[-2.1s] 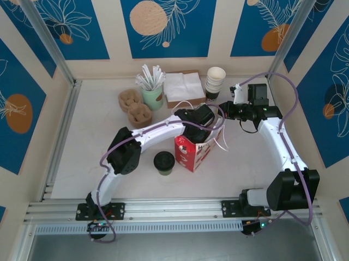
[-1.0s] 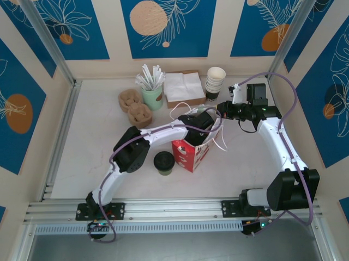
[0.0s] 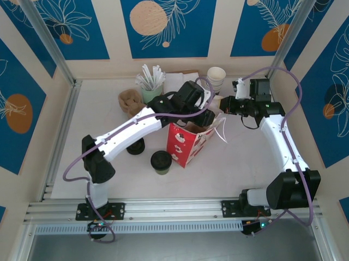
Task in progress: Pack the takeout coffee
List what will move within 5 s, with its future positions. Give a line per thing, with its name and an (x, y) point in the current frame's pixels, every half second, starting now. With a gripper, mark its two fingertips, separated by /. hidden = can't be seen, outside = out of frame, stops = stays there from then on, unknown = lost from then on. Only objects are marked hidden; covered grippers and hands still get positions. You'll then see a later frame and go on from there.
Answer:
red paper bag: (194, 132) (205, 129) (206, 132) (204, 134) stops
brown pulp cup carrier: (193, 137) (203, 135) (202, 137) (200, 139) (201, 144) stops
robot's left gripper: (205, 115)/(211, 118) (209, 106)/(216, 110) (164, 90)/(174, 93) (168, 86)/(179, 90) (151, 105)/(165, 109) (152, 125)/(168, 132) (152, 148)/(171, 157) (153, 154)/(170, 161) (153, 157)/(169, 163) (153, 156)/(169, 163) (156, 156)/(170, 161)
robot's right gripper: (220, 104)/(220, 104) (223, 99)/(223, 99) (213, 103)/(213, 102) (211, 105)/(211, 105) (213, 108)/(213, 108) (213, 107)/(217, 107) (214, 105)/(219, 105) (214, 105)/(220, 105) stops

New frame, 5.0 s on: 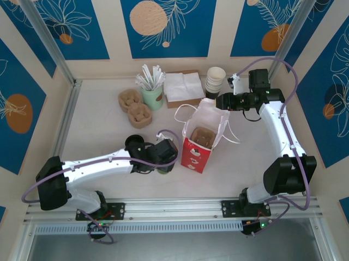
red paper bag: (204, 135) (204, 135) (204, 135) (204, 136) (204, 136) (202, 137) (201, 137) (199, 136) (196, 134) (195, 132) (193, 133)
brown pulp cup carrier: (201, 145) (201, 145) (201, 145) (201, 145) (201, 146) (199, 147) (199, 148) (196, 145) (193, 141) stops
green coffee cup with black lid: (163, 162) (163, 147) (171, 113) (196, 110) (206, 114) (204, 120) (202, 122) (202, 124) (201, 125) stops
robot's left gripper: (156, 156)/(170, 161) (156, 141)/(169, 147) (157, 105)/(173, 113) (185, 101)/(199, 110) (195, 108)/(208, 117) (194, 112)/(206, 120) (193, 114)/(205, 123) (193, 114)/(205, 123) (194, 117)/(205, 125) stops
robot's right gripper: (216, 103)/(221, 103) (217, 103)/(223, 103) (219, 103)/(226, 103) (214, 107)/(220, 106) (211, 109)/(217, 108) (215, 109)/(219, 109) (215, 106)/(222, 105) (213, 110)/(218, 109) (212, 107)/(212, 107) (208, 107)/(208, 107) (204, 107)/(204, 107)

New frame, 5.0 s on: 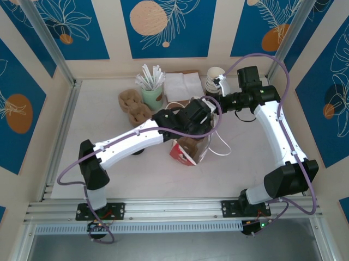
red paper bag: (193, 133) (193, 131) (193, 130) (192, 129) (191, 129) (190, 128) (189, 128) (189, 128) (189, 128) (185, 128) (185, 127)
green coffee cup with black lid: (199, 126) (199, 128) (197, 130) (196, 132) (194, 135) (193, 135) (193, 134) (192, 134) (191, 134) (189, 132) (188, 128)
robot's left gripper: (195, 118)/(205, 127) (194, 117)/(204, 125) (191, 120)/(201, 128) (190, 121)/(200, 129) (191, 120)/(201, 128) (190, 119)/(200, 127) (188, 120)/(198, 127) (188, 119)/(198, 126) (188, 119)/(198, 126) (187, 119)/(197, 126) (186, 118)/(196, 123)
robot's right gripper: (204, 107)/(204, 107) (203, 107)/(203, 107) (205, 105)/(205, 105) (204, 105)/(204, 105) (203, 105)/(203, 105) (202, 105)/(203, 105) (202, 105)/(202, 105) (201, 105)/(201, 105) (200, 104)/(200, 104) (198, 101)/(200, 101) (203, 89)/(208, 91)

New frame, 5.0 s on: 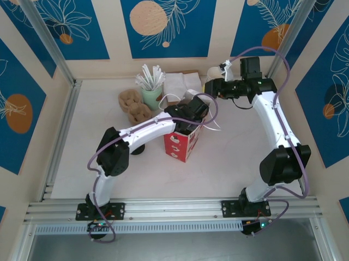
red paper bag: (185, 127) (187, 126) (188, 126) (188, 126) (188, 126) (188, 125) (187, 123) (187, 121) stops
green coffee cup with black lid: (188, 128) (188, 126) (189, 126) (189, 126) (189, 126) (190, 125) (190, 124) (190, 122) stops
robot's left gripper: (186, 118)/(196, 123) (185, 117)/(196, 121) (186, 117)/(197, 121) (186, 117)/(197, 121) (186, 116)/(197, 121) (184, 114)/(199, 120) (182, 114)/(198, 120) (183, 110)/(200, 115) stops
robot's right gripper: (202, 90)/(208, 91) (214, 90)/(221, 92) (214, 94)/(220, 97) (212, 97)/(218, 100) (212, 98)/(218, 102) (211, 101)/(219, 106) (209, 103)/(218, 108) (216, 88)/(224, 95) (223, 85)/(231, 93) (212, 94)/(219, 102) (208, 102)/(212, 104)

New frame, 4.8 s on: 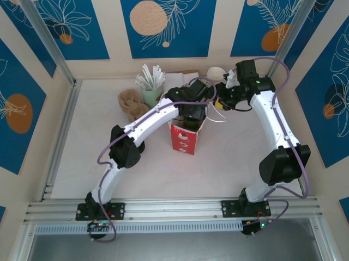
red paper bag: (187, 120) (190, 120) (189, 122) (188, 125) (186, 128) (183, 131) (178, 129) (172, 131) stops
brown pulp cup carrier: hidden hidden hidden hidden (187, 134) (181, 136) (179, 137) (172, 140) stops
green coffee cup with black lid: (191, 121) (193, 121) (191, 121) (190, 122) (186, 123) (180, 126) (179, 126) (172, 129) stops
robot's left gripper: (184, 110)/(200, 114) (183, 109)/(200, 113) (188, 102)/(205, 103) (184, 90)/(202, 90) (138, 79)/(157, 76) (135, 84)/(154, 80) (134, 84)/(153, 80) (126, 85)/(146, 79) (126, 84)/(147, 77) (125, 74)/(146, 69) (131, 70)/(152, 71)
robot's right gripper: (206, 98)/(213, 103) (213, 103)/(213, 103) (214, 104)/(214, 105) (209, 106)/(209, 106) (202, 109)/(203, 109) (199, 111)/(200, 111) (196, 110)/(197, 110) (188, 112)/(188, 112) (184, 108)/(190, 111) (203, 70)/(210, 73) (200, 67)/(207, 73)

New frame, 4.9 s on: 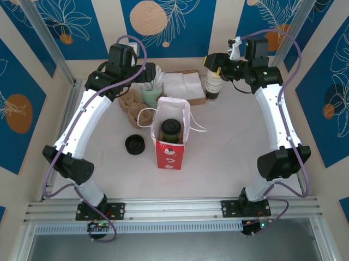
white wrapped straw: hidden hidden hidden hidden hidden hidden hidden hidden (145, 76) (147, 81) (156, 116)
robot's left gripper: (129, 69)/(150, 69) (137, 77)/(155, 79) (146, 83)/(156, 84) (148, 82)/(158, 82) (149, 84)/(158, 85) (147, 84)/(153, 84) (147, 84)/(151, 85) (147, 82)/(148, 82) (141, 66)/(142, 67) (133, 65)/(134, 65) (148, 104)/(149, 104)
robot's right gripper: (203, 63)/(210, 68) (202, 87)/(209, 92) (203, 92)/(209, 96) (203, 92)/(209, 96) (204, 92)/(210, 95) (205, 92)/(210, 95) (204, 92)/(210, 96) (203, 94)/(209, 98) (203, 94)/(208, 98) (203, 92)/(209, 95) (203, 90)/(209, 94)

